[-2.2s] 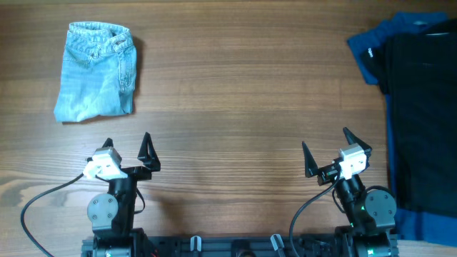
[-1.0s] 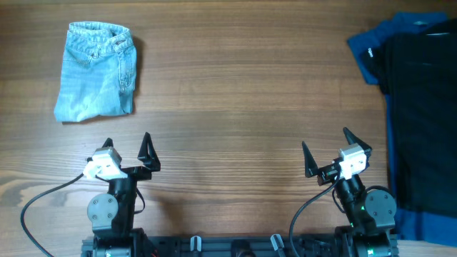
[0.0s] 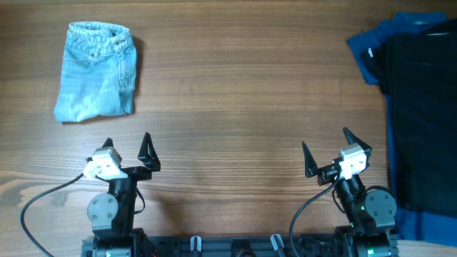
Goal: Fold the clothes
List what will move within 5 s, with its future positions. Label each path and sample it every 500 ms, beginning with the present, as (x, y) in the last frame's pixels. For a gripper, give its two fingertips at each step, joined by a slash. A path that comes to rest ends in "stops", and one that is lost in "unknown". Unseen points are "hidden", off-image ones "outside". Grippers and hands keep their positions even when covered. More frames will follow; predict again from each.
robot's right gripper: (305, 142)/(343, 129) (305, 142)/(343, 129) (305, 142)/(343, 129) (305, 142)/(343, 129) (305, 142)/(343, 129) (312, 136)/(353, 123) (345, 58)/(400, 46) (356, 18)/(405, 18) (413, 30)/(444, 39) (391, 49)/(418, 55) (386, 58)/(411, 63)

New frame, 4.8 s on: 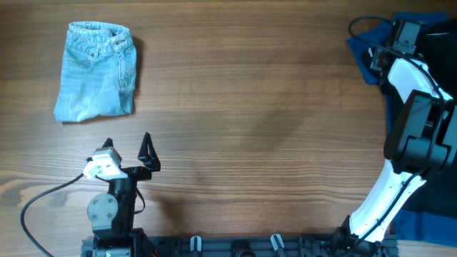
black shorts: (437, 121) (437, 121) (437, 121) (438, 121) (441, 120) (444, 118) (394, 115) (307, 111) (262, 114) (255, 120) (252, 125)
robot's right gripper: (386, 58)/(412, 63) (388, 59)/(408, 63) (387, 57)/(408, 62) (386, 57)/(404, 61) (393, 62)/(400, 63) (408, 50)/(408, 50) (378, 39)/(378, 39) (223, 76)/(223, 76) (179, 113)/(180, 113) (178, 130)/(178, 130) (182, 140)/(182, 140)

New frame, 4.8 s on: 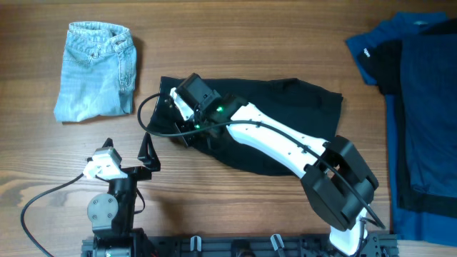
robot's right gripper: (181, 136)/(181, 136) (178, 148)/(180, 147) (209, 134)/(218, 130) (277, 132)/(288, 132) (286, 122)/(298, 120) (310, 132)/(320, 129) (313, 151)/(319, 149) (292, 162)/(309, 153) (289, 176)/(304, 165) (287, 175)/(300, 165) (290, 179)/(305, 168)

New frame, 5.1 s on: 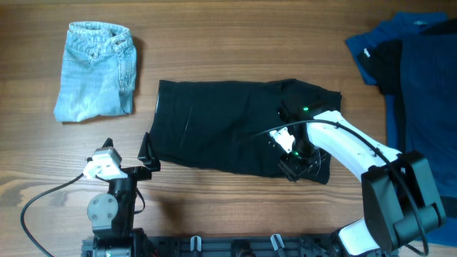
robot's left gripper: (111, 139)/(146, 134) (111, 139)/(146, 134) (111, 139)/(146, 134) (113, 139)/(147, 134) (118, 116)/(151, 106) (133, 114)/(163, 100) (144, 140)/(165, 126) (143, 149)/(164, 134) (153, 151)/(172, 134) (152, 152)/(175, 131) (167, 150)/(190, 134)

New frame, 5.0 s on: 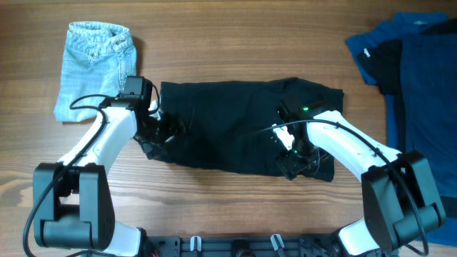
robot's left gripper: (167, 150)/(190, 134) (163, 155)/(185, 137) (162, 159)/(182, 142) (165, 154)/(167, 152) (154, 158)/(170, 144) (156, 151)/(164, 144) (155, 142)/(158, 139) stops
robot's right gripper: (289, 177)/(310, 163) (289, 177)/(310, 163) (288, 177)/(310, 163) (288, 177)/(310, 163) (288, 177)/(310, 163) (288, 177)/(310, 163) (288, 177)/(310, 163) (286, 174)/(309, 160) (288, 175)/(306, 164) (294, 173)/(299, 170) (296, 171)/(297, 171)

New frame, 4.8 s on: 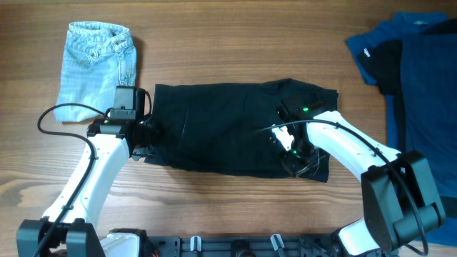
black shorts: (244, 129) (244, 129) (242, 127) (236, 118) (232, 116) (231, 117) (231, 119) (231, 119) (231, 119) (233, 116) (235, 110)
robot's left gripper: (154, 141)/(158, 137) (161, 134)/(162, 134) (160, 97)/(160, 97) (155, 49)/(155, 49) (164, 43)/(164, 43) (165, 57)/(165, 57) (165, 61)/(165, 60) (165, 64)/(166, 64) (164, 65)/(166, 63) (165, 63)/(165, 63) (164, 50)/(164, 50)
robot's right gripper: (296, 171)/(297, 171) (297, 161)/(298, 161) (310, 123)/(310, 123) (313, 68)/(313, 68) (313, 42)/(313, 42) (342, 65)/(354, 66) (320, 82)/(330, 85) (313, 82)/(325, 84) (310, 87)/(317, 89) (320, 71)/(320, 71) (328, 46)/(329, 46)

